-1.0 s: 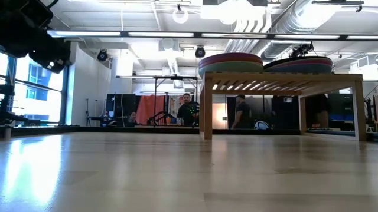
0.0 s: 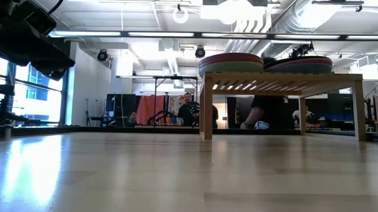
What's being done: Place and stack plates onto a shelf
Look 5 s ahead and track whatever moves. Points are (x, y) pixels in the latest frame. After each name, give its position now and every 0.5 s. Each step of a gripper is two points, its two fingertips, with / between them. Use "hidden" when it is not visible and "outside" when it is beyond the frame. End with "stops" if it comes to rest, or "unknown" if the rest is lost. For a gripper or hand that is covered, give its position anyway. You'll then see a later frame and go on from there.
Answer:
robot's right gripper: outside outside outside (303, 20)/(300, 28) (313, 30)/(306, 39) (314, 45)/(307, 53) stops

